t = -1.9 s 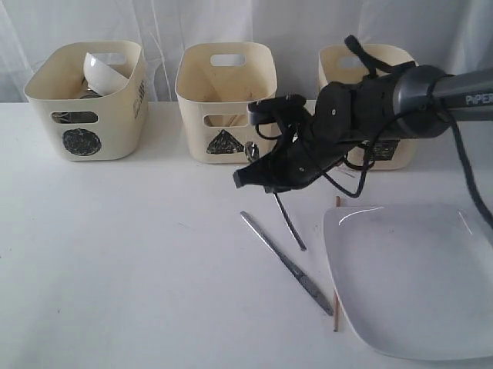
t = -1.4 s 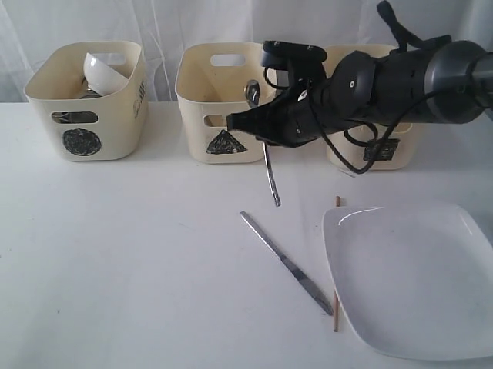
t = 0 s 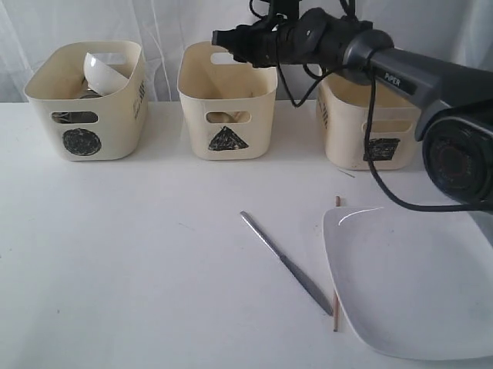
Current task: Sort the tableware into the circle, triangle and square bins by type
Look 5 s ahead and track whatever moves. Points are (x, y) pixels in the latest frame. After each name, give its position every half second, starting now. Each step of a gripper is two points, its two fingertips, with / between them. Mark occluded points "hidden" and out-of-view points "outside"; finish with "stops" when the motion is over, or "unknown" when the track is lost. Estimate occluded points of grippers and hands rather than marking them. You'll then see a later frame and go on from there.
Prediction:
metal table knife: (287, 264) (287, 264) (287, 264) (286, 261) (270, 215) (253, 168) (254, 88) (252, 29) hidden hidden hidden
wooden chopstick: (337, 264) (337, 264) (337, 264) (335, 264) (307, 273) (279, 281) (272, 284) stops
robot's right gripper: (226, 47)/(246, 50) (274, 174)/(293, 163) (253, 240)/(277, 219) (254, 259)/(277, 238) (246, 249)/(252, 245) (232, 152)/(238, 151) (263, 31)/(270, 33) (252, 8)/(258, 10) (226, 21)/(241, 26) (247, 91)/(263, 87) (268, 247)/(291, 231)

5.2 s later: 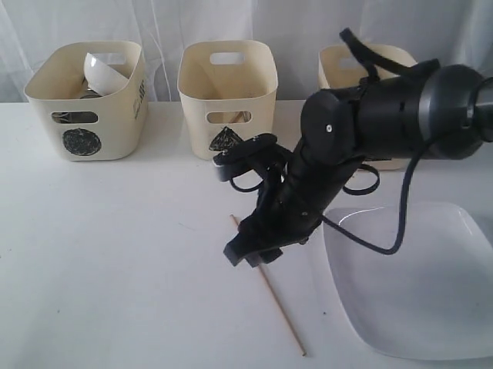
wooden chopstick: (268, 285) (268, 285) (263, 167) (258, 48) (236, 82) (225, 103) (222, 106) stops
white square plate: (416, 281) (416, 281) (416, 281) (416, 281) (416, 281) (416, 281) (416, 281) (416, 281) (414, 278) (406, 257) (391, 161)
robot's right gripper: (246, 259)/(274, 239) (243, 285)/(270, 265) (232, 220)/(235, 219) (267, 7)/(270, 9) (234, 26)/(257, 36) (272, 94)/(297, 89) (316, 299)/(343, 267) (334, 340)/(356, 299) (357, 361)/(377, 324) (364, 297)/(369, 291) (343, 168)/(348, 164)

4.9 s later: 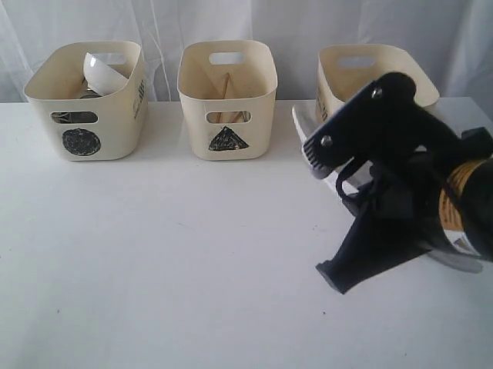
white square plate: (387, 192) (408, 38) (388, 58) (368, 77) (352, 92) stops
robot's right gripper: (349, 201)/(353, 198) (353, 5)/(358, 2) outside (311, 40)/(315, 39) (305, 52)/(332, 42) (376, 29)/(376, 29) (480, 158)/(481, 158) outside outside outside outside

